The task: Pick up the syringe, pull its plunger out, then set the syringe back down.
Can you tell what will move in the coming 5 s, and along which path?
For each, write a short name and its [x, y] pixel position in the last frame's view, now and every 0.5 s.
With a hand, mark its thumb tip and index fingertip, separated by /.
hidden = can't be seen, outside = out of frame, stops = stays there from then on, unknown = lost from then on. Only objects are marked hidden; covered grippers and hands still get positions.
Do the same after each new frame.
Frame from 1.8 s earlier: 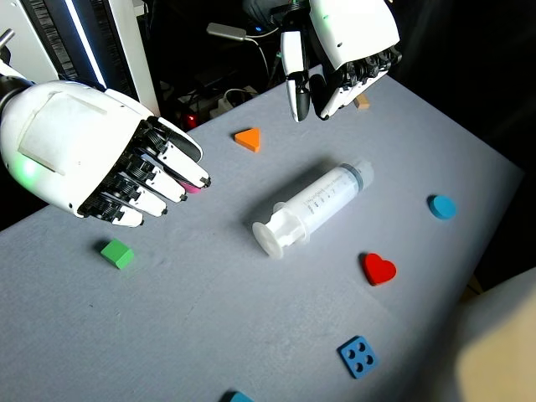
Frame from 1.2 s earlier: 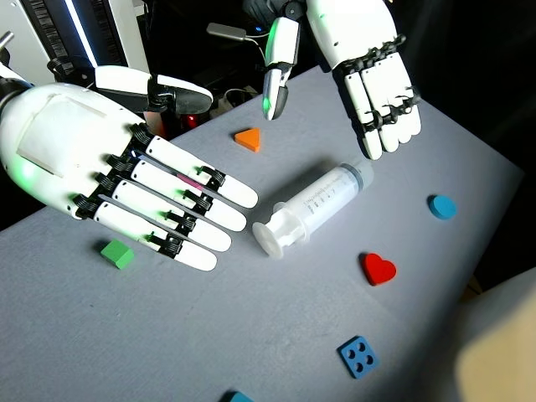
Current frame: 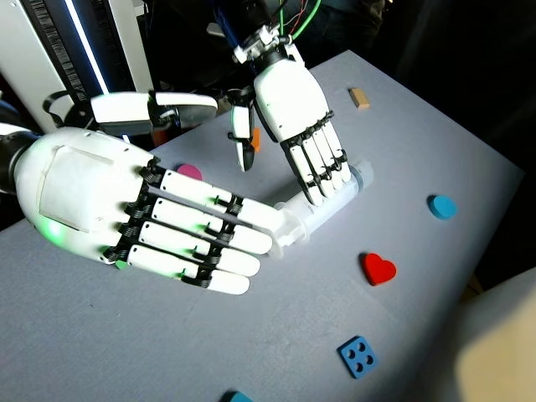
large translucent plastic syringe: [313, 209] [313, 209] [313, 209] [313, 209] [313, 209] [312, 207] [308, 200] [300, 197] [303, 204] [314, 200] [317, 199]
left robot hand: [217, 108]/[283, 222] [220, 125]/[275, 249] [224, 150]/[266, 276] [226, 157]/[265, 279] [227, 156]/[265, 278] [227, 155]/[265, 278] [227, 158]/[265, 279] [226, 166]/[264, 277] [206, 184]/[256, 267] [186, 184]/[250, 255] [202, 198]/[273, 262]
right robot hand: [245, 171]/[318, 205] [265, 183]/[338, 210] [274, 195]/[346, 218] [274, 208]/[342, 236] [276, 212]/[343, 240] [278, 212]/[340, 240] [277, 209]/[327, 236] [268, 206]/[308, 236] [267, 205]/[303, 250] [277, 198]/[312, 248] [280, 196]/[314, 249]

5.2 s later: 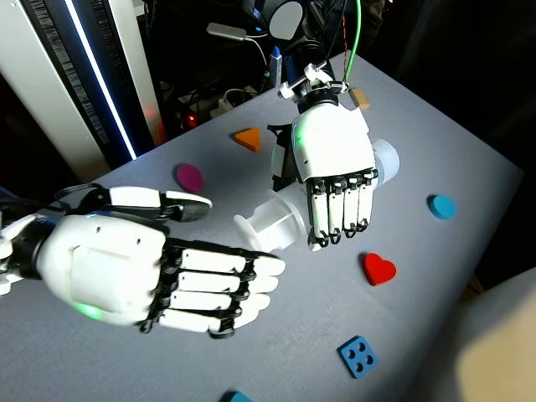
large translucent plastic syringe: [317, 199] [312, 202] [322, 199] [323, 199] [323, 199] [317, 201] [310, 203] [301, 206] [293, 210] [288, 213] [284, 217]
left robot hand: [212, 205]/[285, 266] [240, 202]/[315, 257] [264, 208]/[343, 255] [266, 210]/[342, 255] [269, 213]/[341, 255] [259, 212]/[331, 253] [250, 212]/[322, 251] [236, 216]/[297, 252] [222, 223]/[271, 256] [212, 231]/[260, 265] [204, 239]/[253, 275]
right robot hand: [280, 196]/[313, 250] [274, 198]/[308, 250] [283, 199]/[322, 250] [283, 198]/[324, 250] [284, 198]/[326, 250] [279, 196]/[320, 250] [274, 195]/[313, 251] [271, 194]/[308, 253] [270, 193]/[307, 255] [272, 192]/[311, 253] [276, 192]/[316, 252]

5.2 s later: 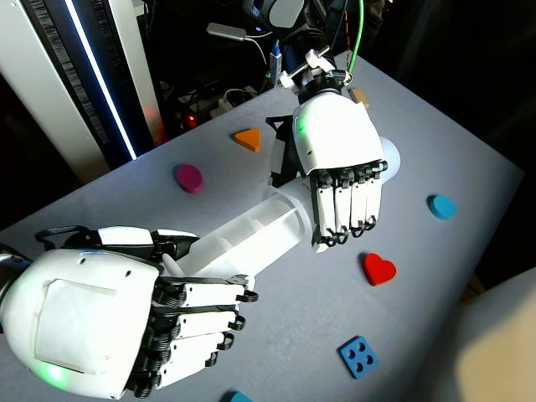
large translucent plastic syringe: [283, 219] [283, 220] [284, 221] [284, 223] [283, 224] [276, 221] [264, 222] [263, 233] [261, 238] [256, 239] [253, 242]
left robot hand: [202, 243]/[252, 280] [201, 247]/[252, 285] [198, 250]/[250, 289] [193, 257]/[256, 306] [191, 261]/[273, 333] [184, 234]/[274, 337] [173, 156]/[265, 289] [180, 115]/[259, 251] [185, 126]/[250, 251] [185, 142]/[245, 259] [185, 153]/[244, 262]
right robot hand: [277, 192]/[318, 251] [280, 192]/[321, 251] [282, 191]/[324, 250] [284, 190]/[328, 250] [285, 189]/[329, 249] [279, 190]/[317, 247] [268, 196]/[297, 248] [264, 210]/[295, 255] [259, 215]/[291, 257] [254, 217]/[286, 256] [247, 221]/[286, 260]

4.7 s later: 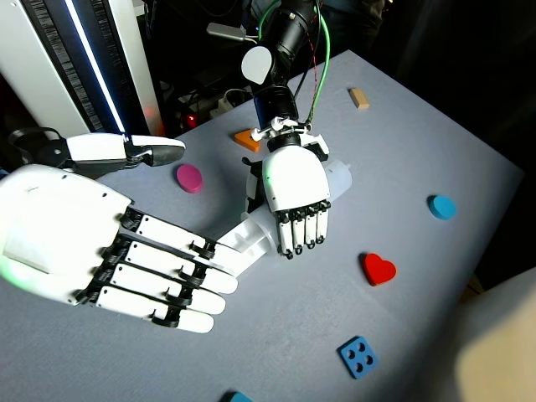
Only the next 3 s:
large translucent plastic syringe: [255, 240] [252, 243] [249, 247] stops
left robot hand: [185, 149]/[243, 262] [185, 156]/[245, 262] [184, 161]/[247, 262] [185, 161]/[247, 264] [188, 169]/[239, 262] [192, 186]/[222, 250] [197, 203]/[205, 238]
right robot hand: [251, 218]/[284, 255] [244, 223]/[288, 264] [232, 226]/[292, 272] [226, 222]/[303, 274] [247, 212]/[320, 257] [276, 199]/[325, 221] [305, 186]/[330, 185]

